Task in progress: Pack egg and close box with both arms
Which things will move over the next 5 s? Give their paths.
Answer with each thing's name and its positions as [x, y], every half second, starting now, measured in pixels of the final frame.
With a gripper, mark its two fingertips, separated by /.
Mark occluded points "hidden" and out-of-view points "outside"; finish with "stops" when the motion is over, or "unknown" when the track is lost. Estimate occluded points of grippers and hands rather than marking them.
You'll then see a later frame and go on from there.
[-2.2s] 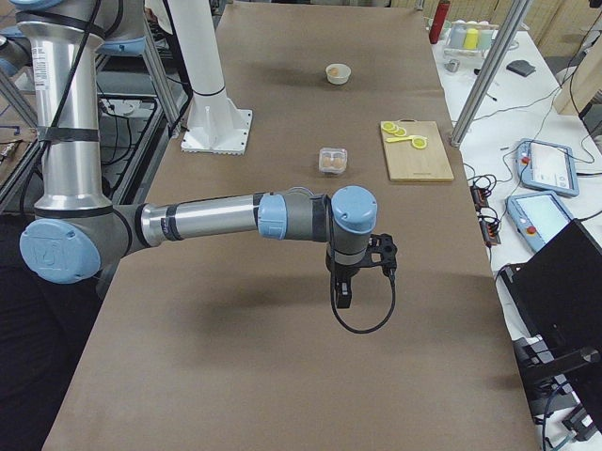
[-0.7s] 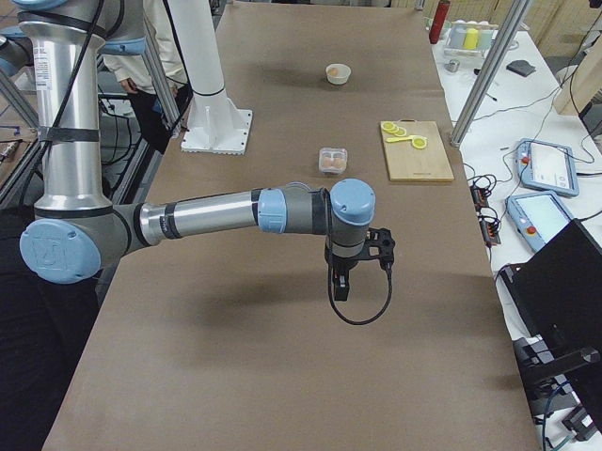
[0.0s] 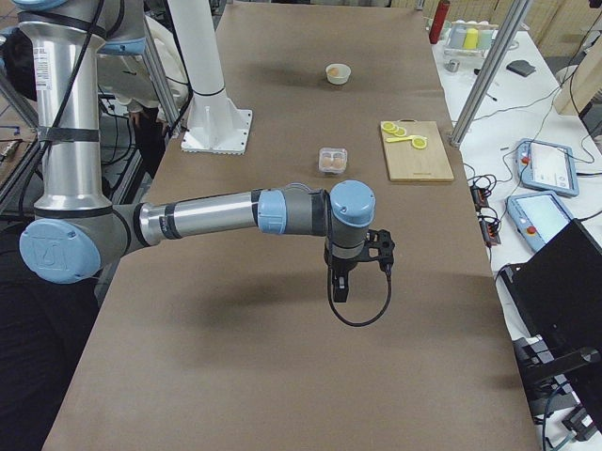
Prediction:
robot's left gripper: outside outside outside outside outside outside outside/[346, 3] [347, 18]/[350, 25] [346, 40]/[351, 48] [344, 57]/[348, 66] [339, 64]/[343, 73]

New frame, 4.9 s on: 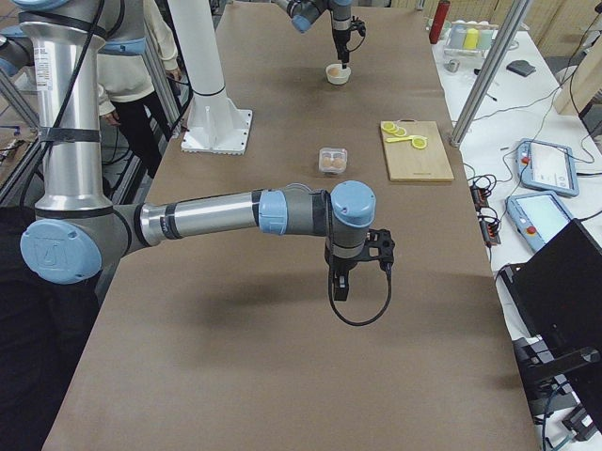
robot's left gripper: [340, 63]/[344, 72] [337, 67]/[341, 75] [336, 69]/[339, 78] [335, 70]/[338, 78] [334, 71]/[337, 79] [332, 72]/[335, 80] stops

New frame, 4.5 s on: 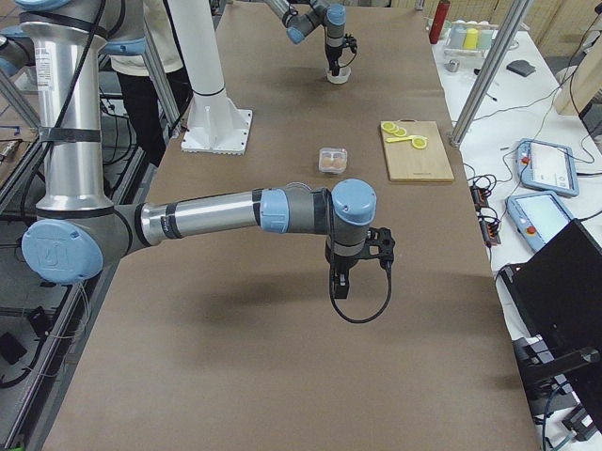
brown egg: [334, 71] [335, 70] [337, 70] [343, 71] [349, 74] [344, 94] [339, 115] [334, 136] [334, 138] [334, 143] [336, 152]
robot's left gripper: [331, 76]/[334, 83] [332, 76]/[334, 82] [334, 65]/[336, 71] [346, 61]/[350, 66] [342, 84]/[345, 88] [332, 113]/[333, 117] [332, 135]/[334, 138] [331, 142]/[334, 145] stops

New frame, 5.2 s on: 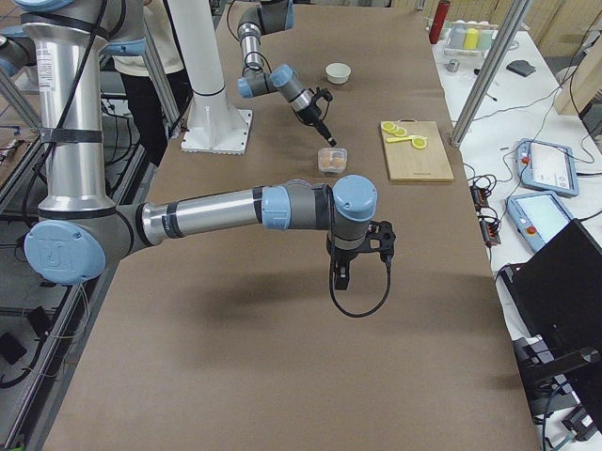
robot's left gripper: [331, 142]/[335, 147] [338, 134]/[343, 139] [344, 104]/[349, 112] [355, 63]/[361, 72] [364, 30]/[370, 39] [367, 15]/[373, 25] [369, 7]/[375, 17] [372, 2]/[378, 11] stops
robot's right gripper: [339, 252]/[339, 284] [340, 243]/[340, 274] [340, 224]/[340, 254] [341, 206]/[340, 232] [335, 206]/[335, 215] [338, 190]/[338, 190] [334, 178]/[334, 178] [337, 174]/[337, 174] [337, 161]/[337, 161] [334, 145]/[334, 145] [334, 134]/[334, 134]

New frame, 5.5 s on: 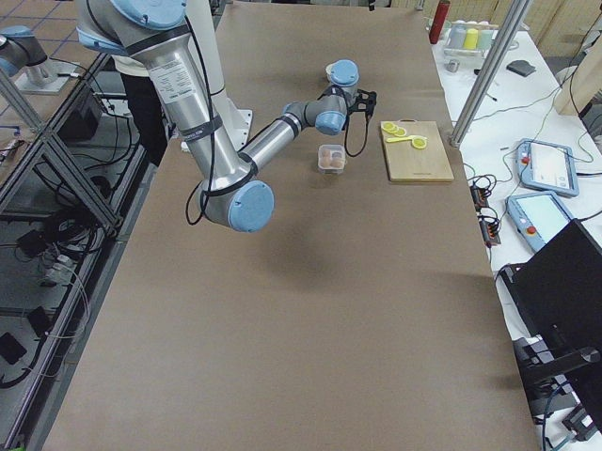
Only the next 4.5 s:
robot's left gripper: [368, 3]/[371, 13] [367, 1]/[368, 12] outside/[366, 3] outside outside outside stops
robot's right gripper: [346, 123]/[345, 128] [372, 120]/[368, 143] [386, 165]/[389, 189] [375, 228]/[381, 257] [353, 266]/[357, 298] [348, 273]/[351, 306] [348, 273]/[352, 306] [350, 268]/[353, 301] stops

